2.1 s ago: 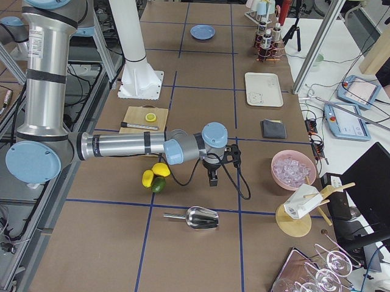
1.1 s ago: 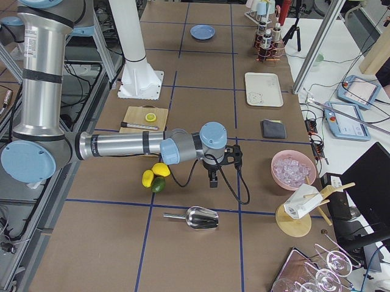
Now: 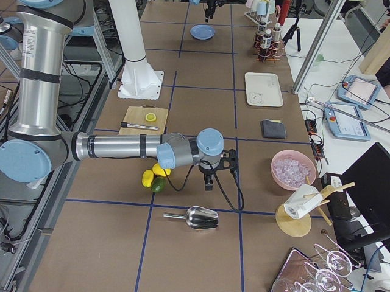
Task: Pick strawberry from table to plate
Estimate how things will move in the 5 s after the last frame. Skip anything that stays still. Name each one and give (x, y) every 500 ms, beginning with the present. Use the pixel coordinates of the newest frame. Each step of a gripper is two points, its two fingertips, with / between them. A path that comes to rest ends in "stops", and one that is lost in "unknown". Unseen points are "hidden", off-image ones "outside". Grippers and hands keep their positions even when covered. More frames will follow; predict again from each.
blue plate: (202, 32) (202, 32) (202, 32) (202, 32) (205, 41) (208, 51) (211, 62) (209, 78) (209, 81) (208, 84) (208, 86)
robot's left gripper: (209, 22)/(205, 25) (209, 26)/(206, 29) (209, 28)/(205, 31) (207, 30)/(206, 31) (208, 30)/(208, 30) (210, 32)/(210, 32) (208, 59)/(208, 59) (205, 73)/(206, 73) (204, 78)/(204, 79) (205, 78)/(206, 79) (206, 73)/(207, 75)
robot's right gripper: (207, 166)/(208, 185) (208, 164)/(210, 183) (208, 163)/(210, 183) (208, 161)/(210, 181) (209, 160)/(211, 180) (209, 157)/(211, 177) (210, 152)/(212, 171) (211, 150)/(213, 169) (211, 147)/(213, 166) (210, 142)/(212, 160) (209, 143)/(211, 158)

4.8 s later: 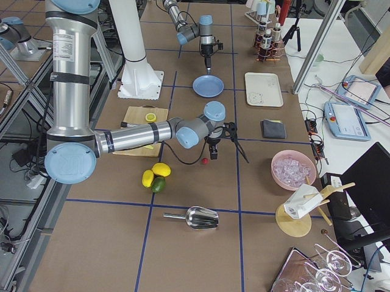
small red strawberry: (205, 161) (205, 161) (205, 161) (206, 144) (207, 122) (207, 98) (206, 83) (208, 84) stops
robot's left gripper: (206, 74)/(207, 76) (206, 72)/(207, 75) (207, 72)/(208, 75) (207, 72)/(208, 74) (207, 69)/(208, 71) (212, 57)/(212, 59) (213, 52)/(213, 54) stops
robot's right gripper: (210, 142)/(212, 158) (206, 149)/(207, 162) (204, 154)/(206, 166) (205, 159)/(205, 164) (208, 135)/(209, 140) (206, 91)/(205, 96) (208, 79)/(207, 84) (210, 82)/(209, 86) (211, 84)/(209, 88) (210, 86)/(209, 90) (210, 83)/(207, 91)

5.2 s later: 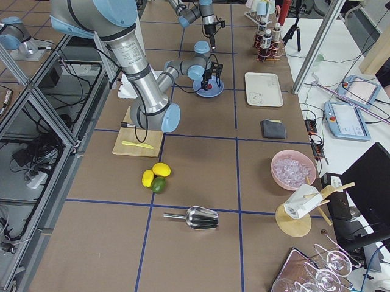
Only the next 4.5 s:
robot's left gripper: (212, 52)/(213, 55) (212, 48)/(211, 51) (216, 34)/(213, 38) (217, 12)/(213, 17) outside/(213, 3) outside/(209, 3) stops
robot's right gripper: (210, 80)/(206, 90) (215, 89)/(213, 101) (228, 133)/(231, 149) (233, 169)/(237, 189) (230, 177)/(234, 197) (230, 177)/(234, 198) (230, 177)/(234, 198) (231, 174)/(235, 195) (230, 173)/(234, 193) (225, 172)/(230, 192)

